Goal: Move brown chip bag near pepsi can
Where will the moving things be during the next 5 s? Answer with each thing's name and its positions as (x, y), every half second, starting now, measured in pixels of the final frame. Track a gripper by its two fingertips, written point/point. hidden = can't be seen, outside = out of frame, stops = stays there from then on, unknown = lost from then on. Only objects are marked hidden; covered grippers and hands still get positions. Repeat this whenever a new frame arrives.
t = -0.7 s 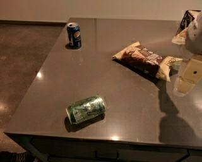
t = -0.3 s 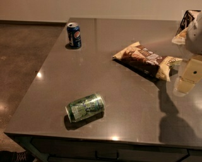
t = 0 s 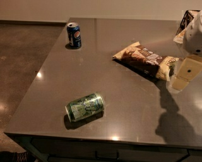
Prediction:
brown chip bag: (148, 61) (148, 61) (148, 61) (148, 61) (148, 62) (146, 61) (136, 59) (121, 56) (106, 53) (96, 51) (94, 51)
robot gripper: (173, 91)/(179, 63) (161, 85)/(171, 61) (151, 82)/(163, 60) (144, 80)/(158, 59) (146, 76)/(154, 60) (145, 71)/(150, 62) (134, 67)/(138, 60) (120, 63)/(122, 57) (105, 59)/(108, 53) (96, 56)/(99, 50) (93, 57)/(98, 48)

